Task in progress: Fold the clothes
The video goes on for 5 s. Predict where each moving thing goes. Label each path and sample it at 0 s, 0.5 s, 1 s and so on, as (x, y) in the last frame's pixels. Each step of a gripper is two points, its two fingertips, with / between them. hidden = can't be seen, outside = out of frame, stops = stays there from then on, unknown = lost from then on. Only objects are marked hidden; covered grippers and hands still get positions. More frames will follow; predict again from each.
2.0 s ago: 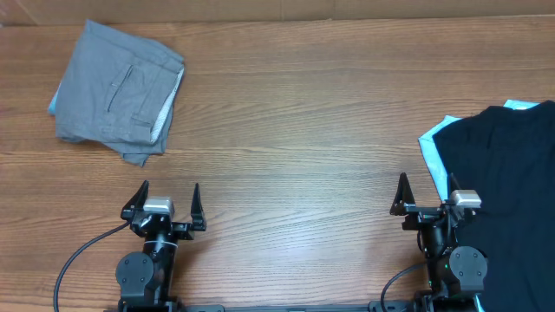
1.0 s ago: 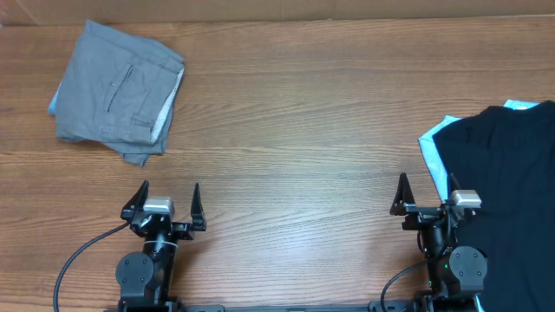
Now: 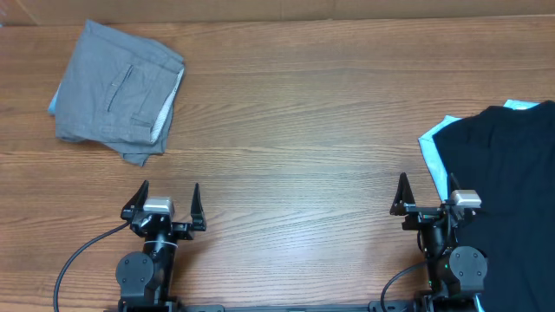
robot's left gripper: (147, 183)/(194, 184) (147, 183)/(194, 184) (147, 183)/(194, 184) (147, 183)/(194, 184) (148, 182)/(195, 184) (159, 174)/(207, 185) (148, 131)/(198, 132) (163, 130)/(208, 127) stops
robot's right gripper: (404, 175)/(448, 176) (404, 175)/(448, 176) (404, 175)/(448, 176) (404, 175)/(448, 176) (400, 175)/(445, 173) (379, 188)/(418, 177) (384, 151)/(424, 152) (404, 106)/(445, 121) (431, 133)/(452, 146) (440, 141)/(448, 147) (455, 145)/(455, 145)

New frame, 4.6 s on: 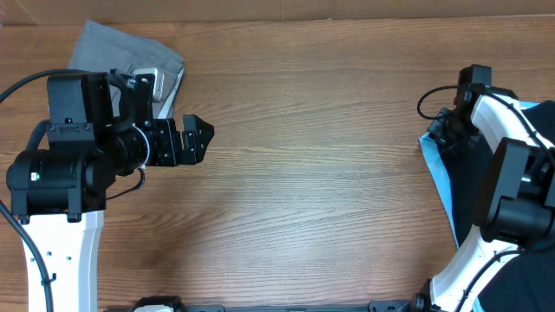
black t-shirt: (515, 206) (515, 206) (515, 206) (515, 206) (515, 206) (505, 192) (489, 168) (430, 160) (375, 158) stops
robot's left gripper: (163, 132)/(209, 129) (163, 132)/(209, 129) (163, 134)/(209, 131) (164, 134)/(209, 131) (164, 135)/(209, 132) (164, 136)/(209, 133) (162, 132)/(208, 129) (109, 99)/(171, 100) (159, 97)/(212, 101) (212, 129)/(248, 130) (217, 153)/(240, 153)
robot's right gripper: (438, 141)/(450, 148) (464, 138)/(465, 139) (481, 105)/(497, 117) (441, 133)/(459, 146) (435, 140)/(447, 148) (454, 136)/(454, 136) (451, 40)/(452, 40) (222, 168)/(252, 149) (345, 88)/(382, 94) (441, 98)/(481, 122) (431, 97)/(470, 121)

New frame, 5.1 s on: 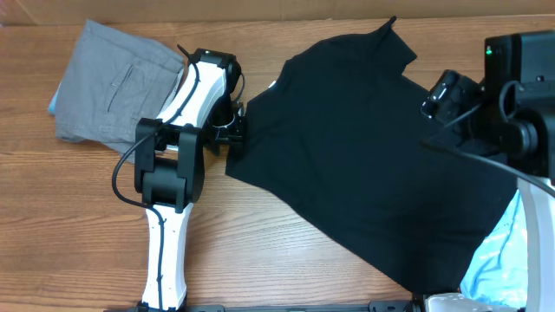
black t-shirt: (375, 158) (330, 158) (304, 159) (300, 159) (300, 159) (300, 159) (300, 159) (318, 148) (325, 146) stops
light blue t-shirt: (508, 208) (508, 208) (508, 208) (508, 208) (510, 212) (517, 225) stops
robot's left gripper: (219, 154)/(238, 154) (183, 158)/(183, 158) (138, 141)/(155, 135) (151, 137)/(169, 131) (154, 138)/(171, 133) (153, 138)/(171, 133) (131, 126)/(159, 118) (131, 124)/(160, 115) (134, 128)/(158, 121) (114, 135)/(152, 126) (190, 148)/(216, 147)
robot's right gripper: (430, 97)/(469, 120) (432, 99)/(469, 123) (445, 120)/(465, 135) (437, 119)/(451, 130) (475, 140)/(475, 140) (521, 139)/(534, 159) (437, 140)/(455, 157) (457, 121)/(457, 121) (471, 73)/(491, 96) (459, 85)/(488, 108) (409, 133)/(435, 152)

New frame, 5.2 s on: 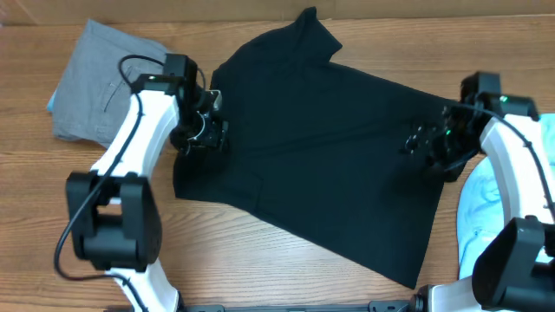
black t-shirt: (325, 146) (325, 147) (325, 147) (324, 146) (324, 146) (325, 144) (327, 138) (326, 134) (326, 133) (325, 130) (324, 125)
robot's left gripper: (202, 147)/(226, 147) (209, 159)/(216, 159) (210, 155)/(210, 155) (206, 151)/(208, 151) (210, 159)/(211, 159) (207, 150)/(207, 150) (189, 128)/(189, 128) (189, 125)/(189, 125) (189, 126)/(189, 126) (189, 126)/(189, 126) (182, 132)/(183, 132)
robot's right gripper: (400, 155)/(424, 174) (396, 166)/(421, 186) (403, 165)/(427, 186) (419, 168)/(442, 192) (418, 168)/(442, 193) (418, 172)/(445, 199) (400, 222)/(419, 243) (400, 246)/(400, 246) (405, 209)/(420, 229) (395, 246)/(398, 249) (424, 208)/(424, 208)

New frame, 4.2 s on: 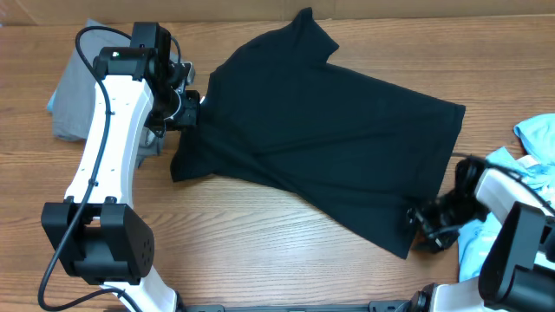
black t-shirt: (326, 133) (325, 128) (324, 122) (323, 119) (325, 127) (324, 130) (320, 127) (319, 127) (319, 127) (327, 125) (330, 124)
robot's left gripper: (189, 126)/(189, 126) (188, 129)/(189, 129) (174, 138)/(175, 138) (182, 113)/(183, 113) (199, 133)/(199, 133) (193, 137)/(193, 137) (198, 115)/(199, 115) (210, 103)/(216, 103) (209, 104)/(219, 105) (203, 111)/(223, 113) (211, 115)/(238, 118)
robot's right gripper: (398, 231)/(411, 249) (400, 242)/(400, 242) (437, 199)/(437, 199) (445, 193)/(445, 193) (436, 206)/(436, 206) (416, 227)/(416, 227) (431, 182)/(433, 186) (432, 168)/(433, 174) (424, 159)/(437, 183) (441, 166)/(441, 166) (448, 162)/(448, 163)

